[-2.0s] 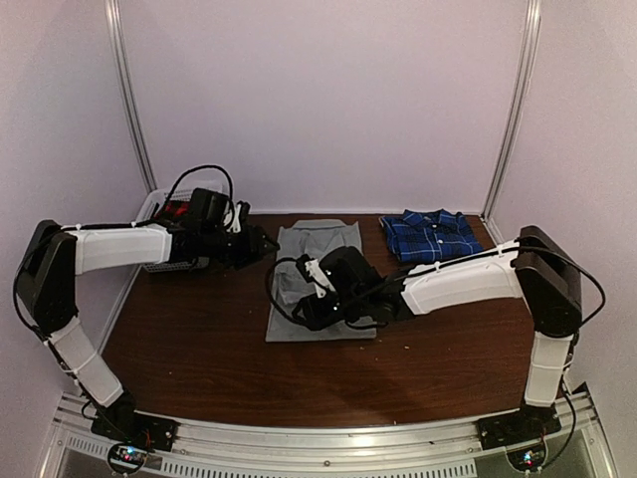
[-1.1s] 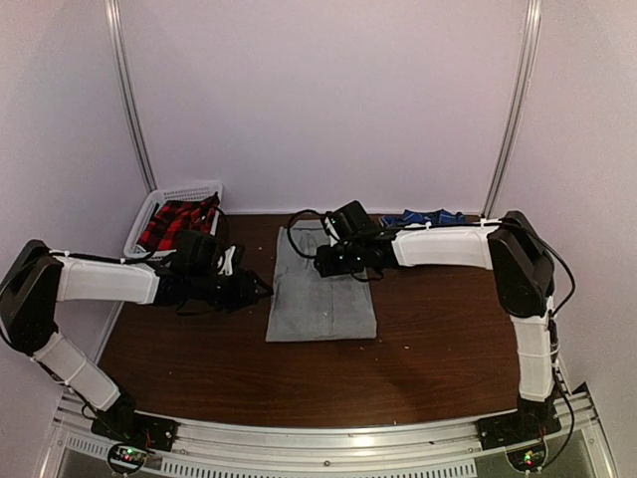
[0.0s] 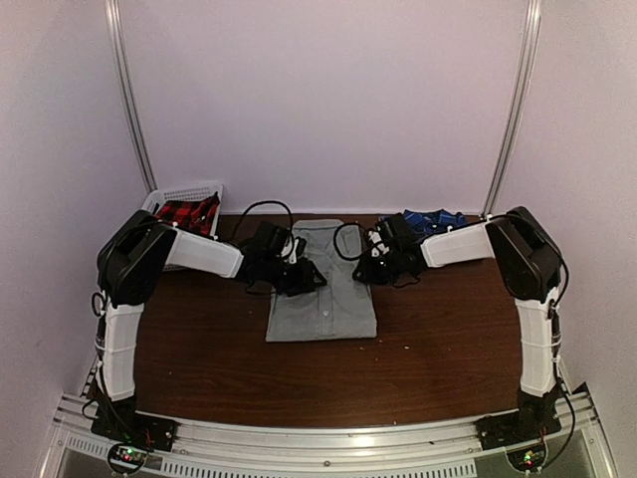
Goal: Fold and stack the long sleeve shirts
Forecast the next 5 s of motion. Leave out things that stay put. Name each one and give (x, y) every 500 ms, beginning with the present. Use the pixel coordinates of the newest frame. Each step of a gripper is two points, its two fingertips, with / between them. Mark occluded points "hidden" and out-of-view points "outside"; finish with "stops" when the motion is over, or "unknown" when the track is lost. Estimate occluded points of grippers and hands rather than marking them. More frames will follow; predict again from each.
robot's left gripper: (314, 287)/(325, 283) (295, 255)/(306, 249) (272, 296)/(284, 291) (270, 300)/(282, 295) (267, 308)/(279, 303) (258, 317)/(270, 312) (253, 326)/(265, 322) (253, 330)/(264, 325) (256, 336)/(267, 331) (267, 337)/(276, 333) (272, 338)/(274, 337)
robot's right gripper: (355, 275)/(361, 276) (331, 266)/(338, 266) (321, 310)/(329, 310) (332, 310)/(340, 310) (358, 329)/(366, 329) (369, 328)/(378, 328) (378, 335)/(388, 335) (378, 335)/(388, 335) (374, 334)/(383, 335) (367, 336)/(375, 337) (367, 336)/(371, 336)

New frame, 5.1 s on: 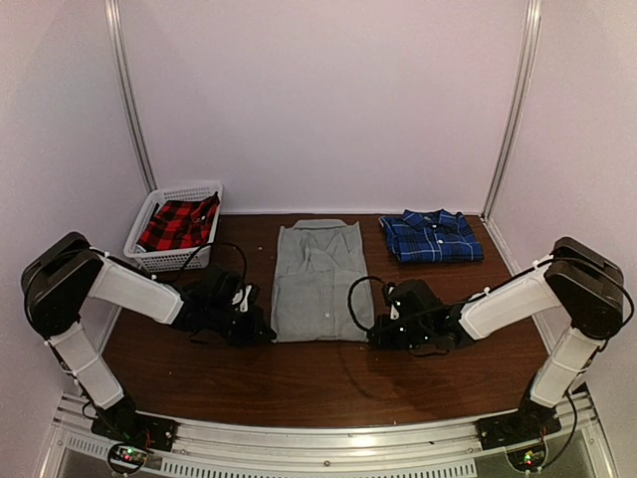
grey button-up shirt: (320, 285) (321, 289) (321, 302) (321, 320) (320, 328) (321, 312) (330, 277) (325, 303) (322, 309) (319, 313) (315, 312)
robot's left gripper: (274, 336)/(275, 336) (276, 338)/(276, 338) (269, 359)/(269, 359) (262, 377)/(262, 377) (256, 384)/(256, 384) (260, 339)/(260, 339) (289, 242)/(289, 242) (288, 271)/(288, 271) (269, 294)/(269, 294) (270, 282)/(270, 282) (245, 284)/(261, 279)
robot's right gripper: (368, 336)/(369, 336) (367, 338)/(367, 338) (369, 362)/(370, 362) (370, 386)/(371, 386) (370, 395)/(370, 395) (365, 342)/(365, 342) (371, 239)/(371, 239) (367, 278)/(368, 278) (367, 292)/(367, 292) (367, 285)/(367, 285) (364, 273)/(378, 275)

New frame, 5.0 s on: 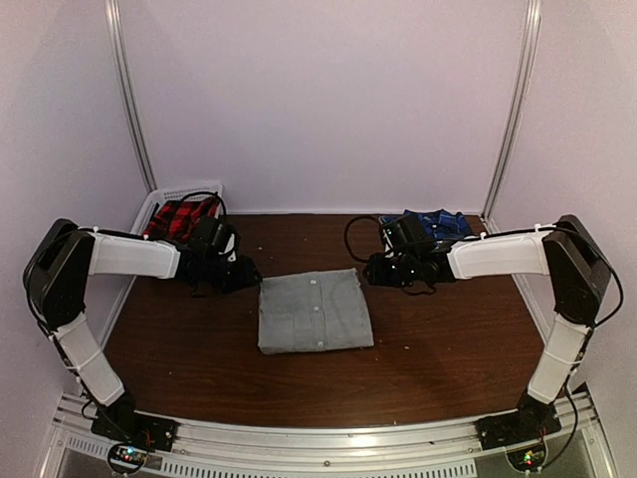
grey button-up shirt: (315, 312) (315, 312) (315, 312) (315, 312) (315, 312) (313, 314) (310, 321) (308, 328) stops
robot's left gripper: (245, 284)/(261, 279) (265, 275)/(276, 272) (271, 285)/(280, 284) (269, 283)/(278, 281) (267, 273)/(277, 272) (271, 348)/(281, 347) (270, 356)/(280, 354) (258, 362)/(267, 361) (236, 347)/(246, 345) (244, 327)/(256, 323) (248, 330)/(259, 327)
robot's right gripper: (364, 273)/(378, 275) (347, 272)/(351, 272) (346, 278)/(350, 278) (346, 276)/(353, 277) (354, 254)/(364, 255) (339, 291)/(350, 291) (350, 329)/(361, 328) (349, 354)/(360, 353) (349, 339)/(361, 338) (356, 316)/(371, 315) (363, 316)/(379, 315)

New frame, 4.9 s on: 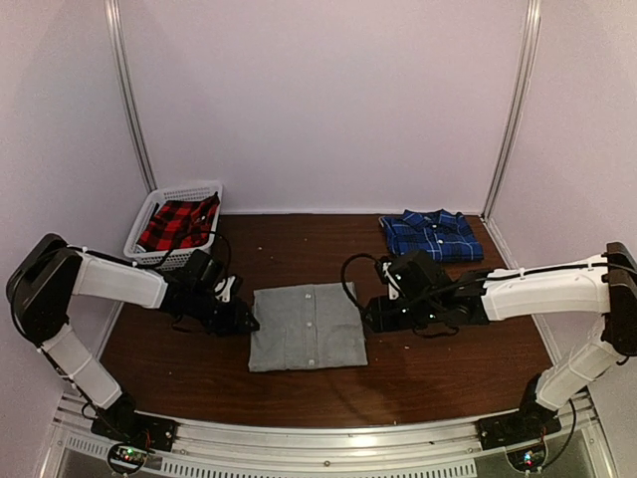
grey button-up shirt: (308, 328) (308, 328) (309, 328) (302, 329) (294, 330) (285, 331) (275, 313) (262, 296) (257, 289) (260, 288) (309, 312)
robot's left gripper: (247, 330)/(258, 327) (253, 330)/(262, 327) (263, 328)/(264, 328) (257, 320)/(258, 320) (244, 322)/(245, 322) (241, 318)/(241, 318) (245, 300)/(245, 300) (264, 256)/(264, 256) (266, 255)/(266, 255) (269, 254)/(269, 254) (348, 281)/(355, 278)
robot's right gripper: (363, 317)/(378, 315) (367, 317)/(382, 316) (367, 317)/(383, 316) (368, 316)/(384, 316) (351, 310)/(364, 309) (339, 321)/(341, 320) (328, 329)/(331, 329) (274, 312)/(277, 312) (271, 308)/(277, 309) (293, 300)/(300, 302) (365, 256)/(376, 261)

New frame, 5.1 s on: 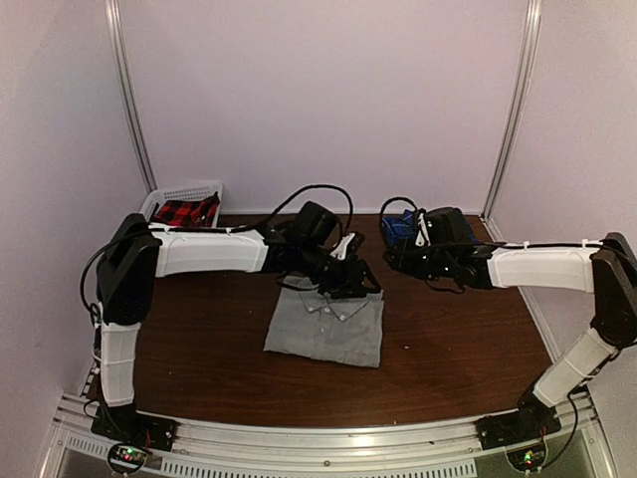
grey button-up shirt: (326, 322) (326, 322) (326, 322) (326, 322) (325, 322) (299, 331) (264, 345) (256, 351) stops
robot's left gripper: (365, 293)/(379, 289) (309, 271)/(324, 266) (270, 300)/(285, 296) (271, 317)/(285, 315) (282, 320)/(288, 319) (268, 324)/(269, 324) (216, 346)/(218, 346) (189, 342)/(217, 337) (187, 302)/(223, 294) (204, 280)/(236, 272) (209, 283)/(238, 277)
robot's right gripper: (383, 255)/(395, 261) (378, 288)/(394, 291) (373, 309)/(391, 311) (373, 319)/(390, 321) (370, 319)/(379, 319) (352, 325)/(352, 325) (301, 348)/(304, 348) (298, 341)/(315, 340) (327, 308)/(349, 306) (383, 257)/(402, 258) (390, 256)/(404, 255)

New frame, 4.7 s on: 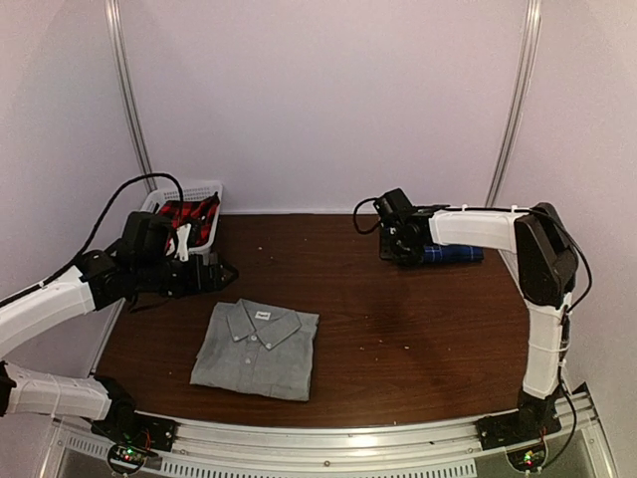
blue plaid shirt: (431, 237) (430, 238) (429, 238) (421, 245) (376, 276) (361, 285) stops
robot's left gripper: (207, 281)/(237, 273) (209, 286)/(239, 280) (210, 289)/(239, 283) (211, 290)/(240, 285) (212, 299)/(241, 293) (207, 310)/(237, 303) (192, 324)/(224, 316) (194, 350)/(221, 341) (203, 348)/(222, 340) (214, 349)/(215, 348) (212, 337)/(213, 336)
robot's right gripper: (388, 251)/(404, 251) (395, 258)/(408, 257) (400, 260)/(405, 259) (399, 266)/(399, 266) (337, 302)/(337, 302) (311, 314)/(320, 314) (308, 325)/(324, 326) (303, 347)/(317, 347) (292, 344)/(305, 344) (291, 340)/(292, 340) (286, 326)/(286, 326)

